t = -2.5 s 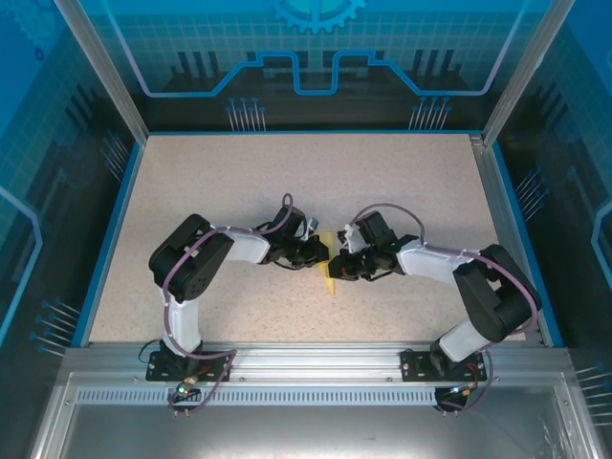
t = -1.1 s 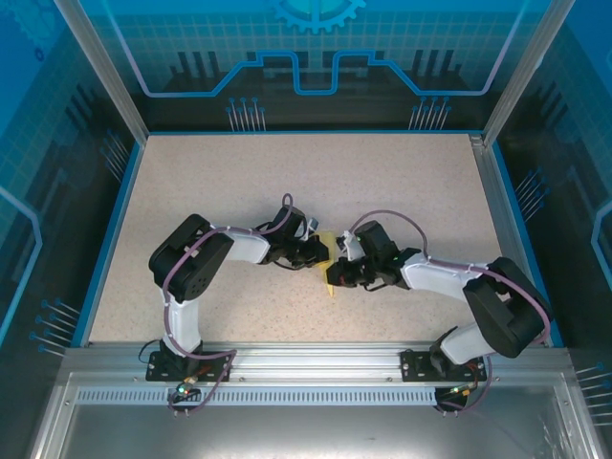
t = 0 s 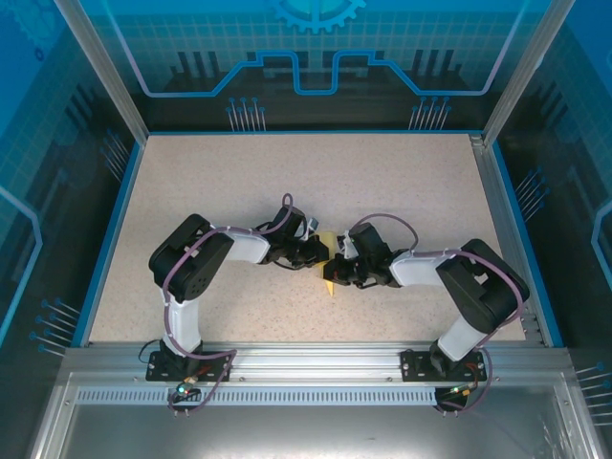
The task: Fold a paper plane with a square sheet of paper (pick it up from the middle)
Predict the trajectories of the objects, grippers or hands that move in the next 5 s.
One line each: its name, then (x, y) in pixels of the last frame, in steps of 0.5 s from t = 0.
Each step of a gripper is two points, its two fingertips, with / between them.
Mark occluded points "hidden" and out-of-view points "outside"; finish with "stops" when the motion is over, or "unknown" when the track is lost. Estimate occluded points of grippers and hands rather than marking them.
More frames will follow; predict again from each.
robot's left gripper: (328, 260)/(329, 259) (327, 260)/(329, 259) (324, 256)/(331, 252) (325, 254)/(332, 251) (327, 253)/(335, 249) (325, 253)/(331, 249) (314, 241)/(320, 238) (307, 233)/(313, 229) (309, 222)/(316, 218) (321, 247)/(328, 244) (321, 251)/(326, 248)

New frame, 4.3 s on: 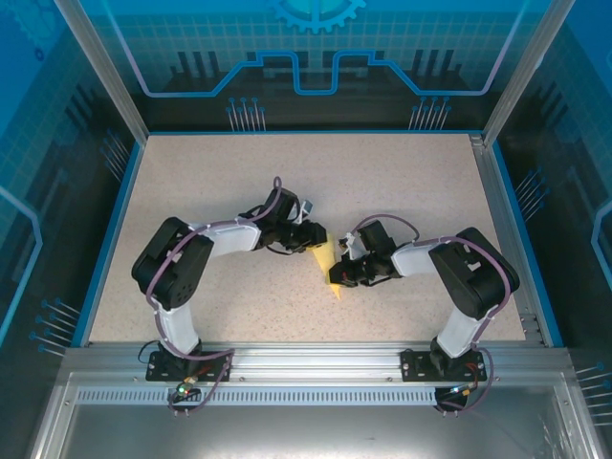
robot's left gripper: (320, 244)/(327, 241) (320, 251)/(326, 248) (321, 251)/(326, 248) (321, 251)/(326, 248) (320, 250)/(325, 248) (307, 235)/(312, 232) (303, 226)/(309, 222) (326, 246)/(332, 243) (325, 253)/(331, 251) stops
robot's right gripper: (328, 282)/(328, 282) (328, 281)/(328, 281) (331, 269)/(331, 269) (326, 272)/(326, 272) (330, 280)/(330, 280) (330, 280)/(330, 280) (330, 280)/(330, 280) (329, 280)/(329, 280) (329, 280)/(329, 280) (323, 279)/(324, 279) (327, 289)/(328, 289)

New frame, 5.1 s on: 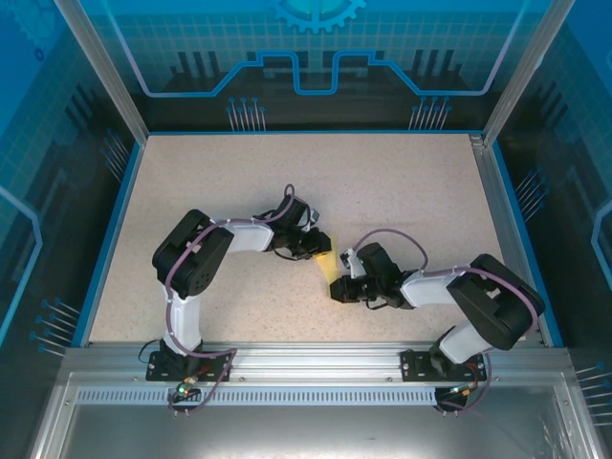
robot's left gripper: (324, 252)/(329, 250) (324, 252)/(329, 250) (324, 252)/(329, 250) (312, 240)/(318, 238) (298, 228)/(306, 224) (305, 241)/(324, 237) (304, 251)/(327, 250) (303, 253)/(320, 253) (300, 255)/(312, 254) stops
robot's right gripper: (329, 293)/(330, 293) (329, 287)/(331, 287) (325, 284)/(326, 284) (325, 285)/(325, 285) (322, 284)/(324, 284) (354, 251)/(359, 252) (357, 262)/(364, 264) (340, 266)/(348, 268) (330, 265)/(340, 267) (325, 267)/(334, 269) (322, 269)/(328, 270)

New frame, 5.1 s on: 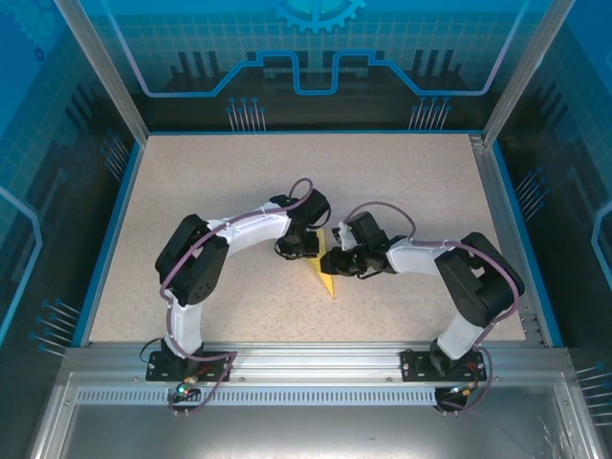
yellow folded paper plane: (319, 254) (317, 259) (318, 257) (320, 240) (322, 234) stops
robot's left gripper: (298, 257)/(308, 257) (297, 256)/(306, 255) (295, 255)/(305, 254) (281, 243)/(291, 241) (255, 241)/(266, 237) (253, 242)/(264, 238) stops
robot's right gripper: (321, 269)/(326, 269) (316, 269)/(323, 269) (319, 271)/(324, 271) (320, 264)/(320, 264) (325, 238)/(325, 238) (328, 249)/(329, 249) (325, 251)/(331, 250) (321, 250)/(331, 250) (322, 248)/(332, 248) (321, 248)/(332, 248) (317, 243)/(334, 243)

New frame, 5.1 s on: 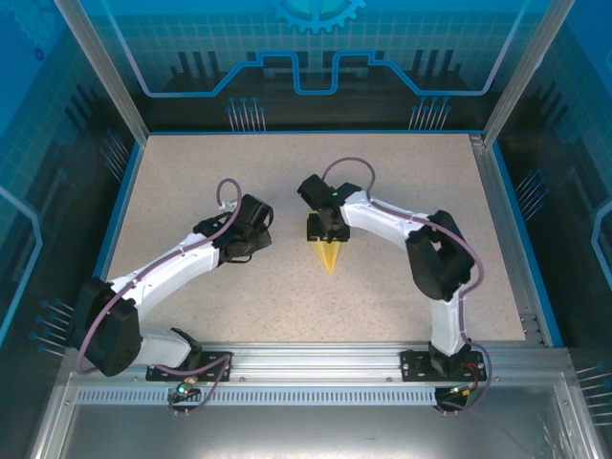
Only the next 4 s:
robot's left gripper: (249, 240)/(260, 235) (242, 235)/(257, 229) (211, 226)/(246, 215) (190, 230)/(224, 218) (188, 227)/(222, 216) (190, 220)/(223, 215) stops
robot's right gripper: (316, 236)/(334, 237) (358, 208)/(382, 210) (413, 205)/(452, 211) (400, 229)/(434, 227) (394, 221)/(426, 215) stops

